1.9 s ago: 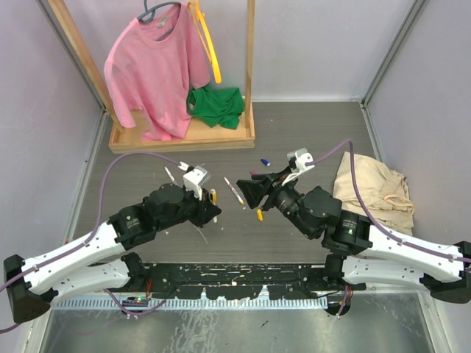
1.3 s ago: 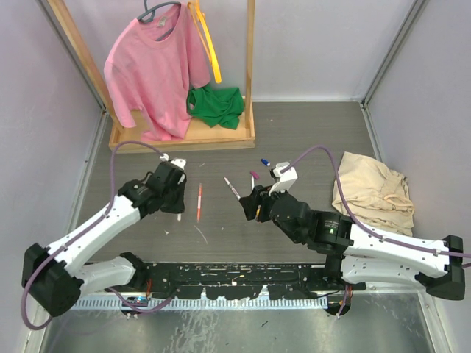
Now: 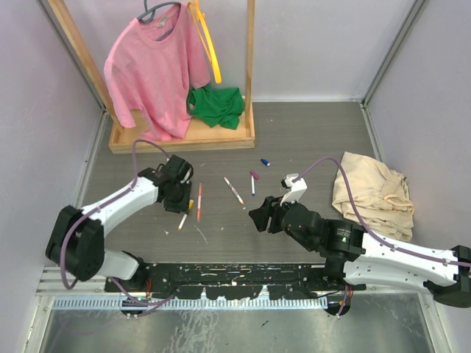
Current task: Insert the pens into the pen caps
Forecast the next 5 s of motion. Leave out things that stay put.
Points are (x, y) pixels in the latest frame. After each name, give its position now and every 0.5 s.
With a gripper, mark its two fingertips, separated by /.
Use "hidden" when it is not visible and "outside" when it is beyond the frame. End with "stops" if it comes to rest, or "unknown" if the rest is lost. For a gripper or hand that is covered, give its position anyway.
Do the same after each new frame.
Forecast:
white pen with yellow end: (234, 190) (234, 190) (234, 190) (234, 190) (234, 190) (234, 190) (234, 189) (225, 185) (208, 181) (193, 177) (188, 172)
robot's left gripper: (180, 212)/(187, 212) (175, 199)/(185, 200) (172, 197)/(183, 197) (167, 192)/(179, 193) (169, 195)/(181, 196) (169, 195)/(181, 195) (169, 194)/(181, 195) (168, 186)/(180, 186) (181, 175)/(192, 174) (189, 179)/(197, 178) (195, 178)/(197, 178)
robot's right gripper: (250, 212)/(264, 209) (249, 217)/(265, 214) (246, 207)/(259, 204) (232, 190)/(241, 186) (235, 195)/(242, 193) (238, 202)/(243, 200) (241, 203)/(243, 202) (231, 192)/(234, 191) (207, 199)/(209, 199) (193, 198)/(195, 197) (190, 191)/(192, 190)

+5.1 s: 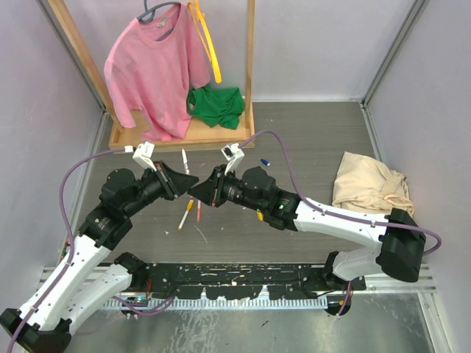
white pen with yellow end: (188, 171) (187, 177) (187, 182) (185, 182) (185, 182) (186, 182) (188, 184) (209, 196) (231, 205) (237, 203) (237, 203)
yellow pen cap: (259, 215) (259, 215) (259, 215) (259, 215) (259, 215) (259, 214) (258, 204) (257, 186) (258, 173) (255, 171) (250, 173)
robot's left gripper: (195, 178)/(197, 178) (194, 183)/(195, 183) (192, 188)/(194, 189) (190, 187)/(191, 188) (189, 188)/(191, 188) (191, 189)/(193, 189) (192, 190)/(194, 191) (212, 203)/(214, 204) (237, 210)/(239, 211) stops
robot's right gripper: (189, 191)/(191, 190) (210, 197)/(217, 194) (251, 198)/(261, 196) (257, 210)/(266, 208) (257, 215)/(264, 213) (258, 213)/(263, 212) (261, 208)/(264, 207) (255, 182)/(258, 182) (260, 168)/(261, 168) (254, 167)/(255, 167) (251, 169)/(252, 169)

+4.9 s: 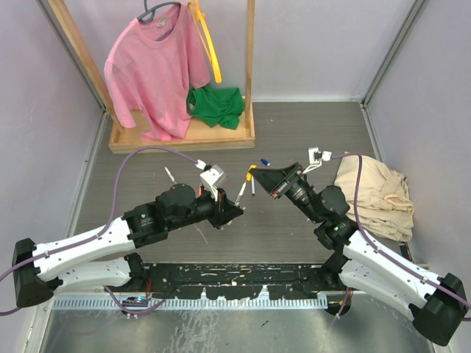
white pen with yellow end: (237, 203) (237, 202) (237, 203) (237, 204) (237, 207) (237, 199) (237, 199) (238, 201) (238, 202) (237, 208) (235, 215)
yellow pen cap: (250, 173) (250, 173) (249, 176) (247, 181) (245, 187) (244, 179) (244, 180) (245, 182) (245, 183) (242, 188) (240, 195)
robot's right gripper: (251, 169)/(252, 169) (250, 170)/(251, 170) (250, 171)/(251, 171) (248, 177)/(249, 176) (246, 186)/(246, 185) (243, 195)/(248, 192) (250, 171)/(258, 168) (241, 173)/(249, 171) (243, 174)/(246, 173) (242, 173)/(244, 172) (234, 188)/(237, 187)

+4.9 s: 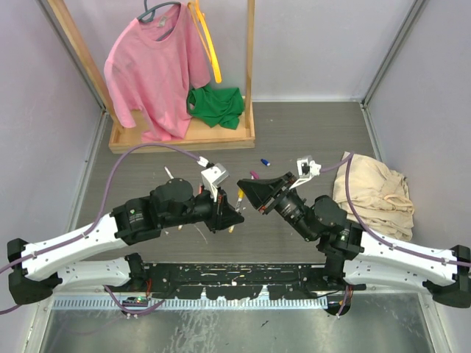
white pen with yellow end: (236, 212) (230, 226) (233, 220) (233, 204) (215, 199) (207, 203) stops
yellow pen cap: (241, 191) (238, 206) (242, 201) (239, 184) (218, 180) hidden hidden hidden (213, 190) stops
robot's left gripper: (241, 212)/(242, 214) (233, 228)/(234, 229) (237, 221)/(238, 223) (236, 208)/(238, 210) (215, 204)/(217, 205) (205, 208)/(207, 208) (205, 209)/(209, 209) (204, 206)/(211, 206) (191, 181)/(199, 180) (169, 183)/(177, 180) (167, 183)/(175, 180)
robot's right gripper: (236, 184)/(238, 183) (233, 201)/(235, 201) (241, 193)/(244, 192) (247, 186)/(259, 180) (244, 204)/(261, 199) (243, 207)/(262, 204) (243, 212)/(261, 209) (243, 212)/(261, 209) (242, 213)/(260, 210) (241, 216)/(259, 213) (241, 219)/(258, 215)

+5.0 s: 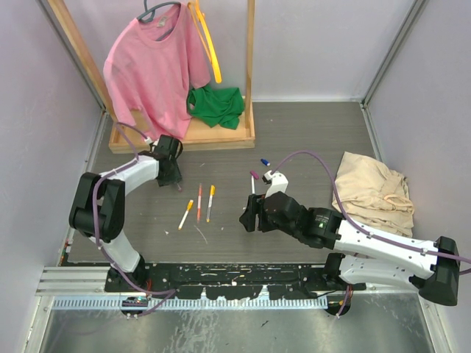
white pen with magenta end: (172, 179) (176, 178) (190, 173) (208, 173) (227, 179) (240, 182) (239, 183) (237, 183) (226, 188) (213, 194) (199, 200)
robot's left gripper: (167, 183)/(175, 180) (170, 182)/(173, 181) (174, 176)/(177, 175) (214, 181)/(215, 181) (237, 191)/(239, 191) (239, 190)/(241, 191) (235, 186)/(242, 187) (240, 186)/(241, 186) (218, 181)/(219, 182) (199, 195)/(201, 195) (197, 203)/(199, 203)
robot's right gripper: (241, 219)/(258, 215) (241, 219)/(258, 216) (242, 217)/(259, 213) (240, 207)/(255, 204) (232, 201)/(242, 200) (234, 200)/(237, 200) (233, 200)/(235, 200) (230, 200)/(232, 200) (235, 194)/(244, 193) (247, 181)/(256, 178) (247, 175)/(254, 171)

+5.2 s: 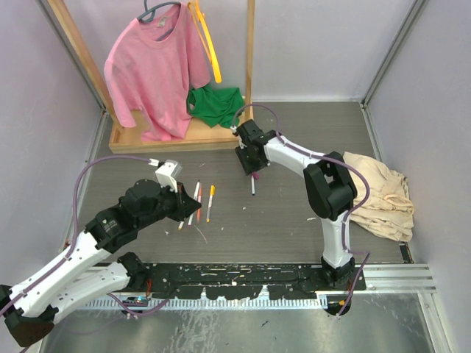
white pen with magenta end: (194, 202) (195, 203) (195, 204) (195, 204) (194, 204) (186, 202) (172, 199) (172, 200) (174, 200) stops
magenta pen cap: (255, 175) (255, 175) (255, 174) (259, 170) (262, 183) (259, 212) hidden (247, 236) (247, 236) hidden hidden
robot's left gripper: (197, 203)/(199, 204) (198, 204)/(199, 204) (198, 204)/(199, 205) (198, 205)/(199, 205) (198, 206)/(199, 206) (191, 202)/(192, 202) (176, 198)/(178, 199) (175, 199)/(177, 199) (178, 200)/(180, 200) stops
robot's right gripper: (248, 173)/(255, 170) (250, 173)/(256, 170) (251, 174)/(255, 172) (255, 167)/(258, 166) (265, 180)/(268, 179) (245, 221)/(248, 219) (241, 233)/(243, 229) (237, 231)/(244, 221) (234, 239)/(247, 235) (228, 243)/(245, 242) (231, 240)/(249, 241)

